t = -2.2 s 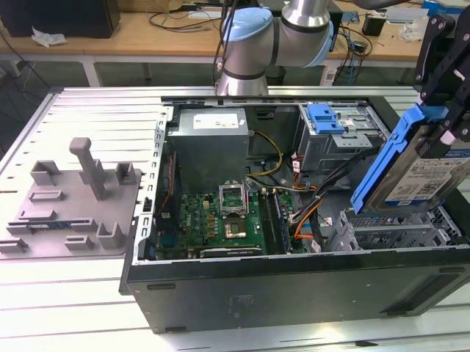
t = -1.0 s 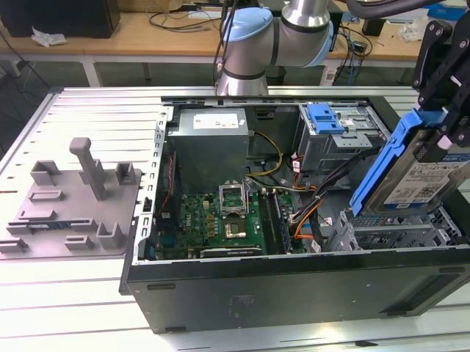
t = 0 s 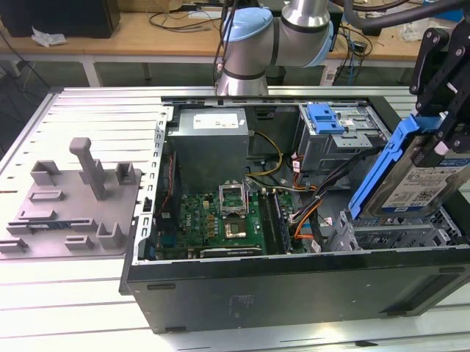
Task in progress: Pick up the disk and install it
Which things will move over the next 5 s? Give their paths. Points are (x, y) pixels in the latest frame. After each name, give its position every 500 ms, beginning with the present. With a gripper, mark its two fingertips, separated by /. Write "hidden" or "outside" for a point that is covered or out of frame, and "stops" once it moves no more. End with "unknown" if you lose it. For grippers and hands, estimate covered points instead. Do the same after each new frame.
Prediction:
hard disk in blue caddy: (419, 169) (418, 171) (417, 172) (417, 174) (416, 176) (414, 178) (413, 181) (412, 184) (411, 185) (404, 195) (395, 208)
gripper: (408, 144)/(420, 163) (407, 146)/(418, 165) (406, 148)/(417, 166) (405, 150)/(415, 169) (403, 153)/(413, 172) (402, 155)/(412, 174) (399, 159)/(409, 178) (397, 162)/(407, 181) (396, 164)/(406, 182) stops

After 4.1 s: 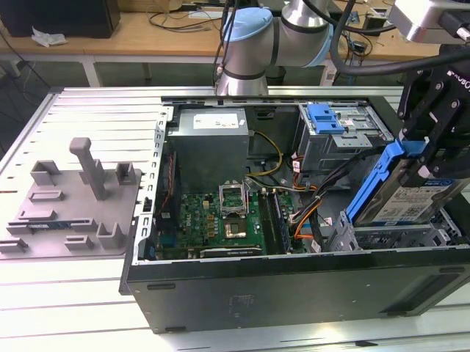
hard disk in blue caddy: (410, 186) (402, 198) (394, 210) (385, 222) (377, 234) stops
gripper: (396, 164)/(406, 183) (396, 165)/(405, 183) (395, 166)/(404, 184) (393, 167)/(402, 185) (391, 166)/(401, 185) (390, 164)/(402, 187) (390, 164)/(402, 187) (390, 163)/(402, 187) stops

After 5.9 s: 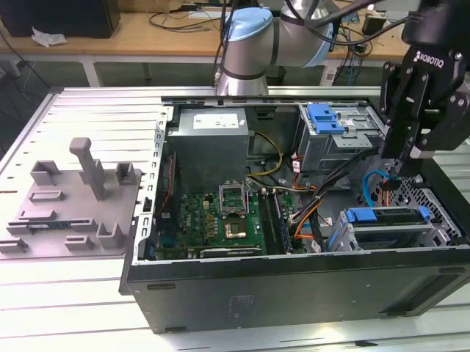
gripper: (386, 158)/(400, 175) (387, 153)/(402, 166) (402, 147)/(418, 159) (423, 145)/(441, 157) (431, 144)/(449, 155) (430, 144)/(446, 155) (426, 146)/(440, 156) (419, 141)/(433, 149) (408, 142)/(419, 150) (403, 149)/(413, 157) (400, 154)/(410, 162)

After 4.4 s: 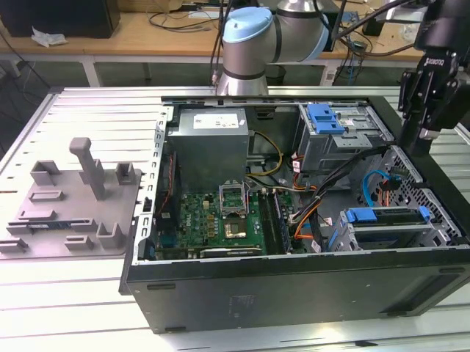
gripper: (404, 148)/(414, 156) (400, 153)/(411, 161) (399, 157)/(407, 163) (399, 159)/(406, 165) (398, 161)/(404, 167) (398, 164)/(404, 171) (396, 169)/(402, 175) (395, 169)/(401, 175) (395, 171)/(397, 173) stops

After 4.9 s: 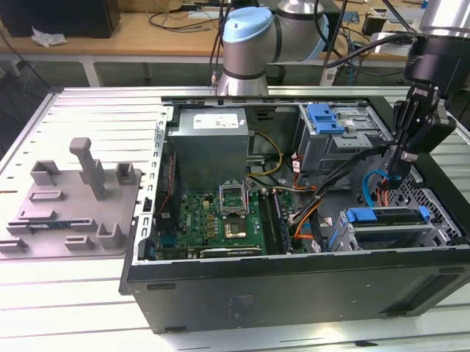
gripper: (395, 173)/(396, 175) (396, 173)/(398, 175) (398, 173)/(400, 175) (400, 174)/(402, 176) (405, 177)/(407, 179) (404, 178)/(406, 180) (404, 179)/(406, 181) (405, 181)/(407, 184) (405, 184)/(407, 187) (405, 188)/(407, 191) (405, 192)/(407, 195)

